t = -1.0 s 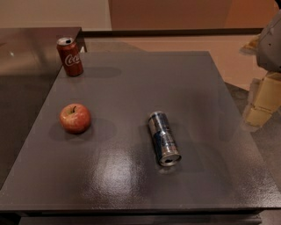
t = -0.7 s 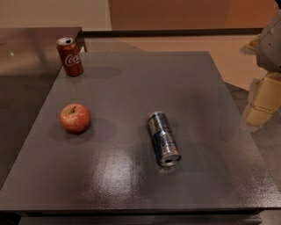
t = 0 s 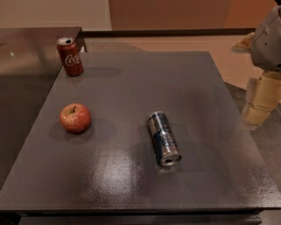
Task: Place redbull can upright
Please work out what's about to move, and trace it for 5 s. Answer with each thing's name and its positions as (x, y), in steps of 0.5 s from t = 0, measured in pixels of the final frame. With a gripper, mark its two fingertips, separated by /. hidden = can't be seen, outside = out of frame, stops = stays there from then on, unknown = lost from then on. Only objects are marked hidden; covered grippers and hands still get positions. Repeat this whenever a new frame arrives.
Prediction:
silver and blue Red Bull can: (164, 139) (164, 139) (164, 139) (164, 139) (164, 139) (164, 139) (164, 139) (165, 138) (169, 137) (160, 119) (156, 105)
robot gripper: (232, 49)/(247, 128) (162, 58)/(214, 127) (144, 76)/(210, 134) (134, 98)/(210, 140) (131, 119)/(214, 141) (131, 131)/(214, 142) (133, 142)/(213, 146) (145, 146)/(198, 148) (154, 145)/(184, 146) (144, 125)/(171, 133) (141, 107)/(162, 119)

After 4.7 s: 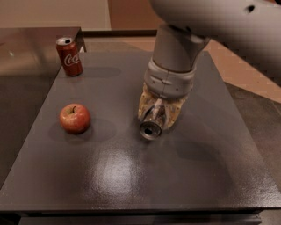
silver and blue Red Bull can: (157, 113) (155, 101) (153, 89) (152, 82) (151, 83) (149, 84) (147, 84) (149, 89) (150, 93) (152, 97) (154, 100)
robot gripper: (140, 119)/(166, 129) (141, 101)/(160, 115) (142, 82)/(153, 101) (143, 71)/(148, 91) (144, 72)/(145, 88) (144, 72)/(142, 85) (144, 73)/(141, 84) (146, 77)/(144, 90) (149, 81)/(147, 95) (151, 84)/(150, 99) (154, 87)/(152, 102)

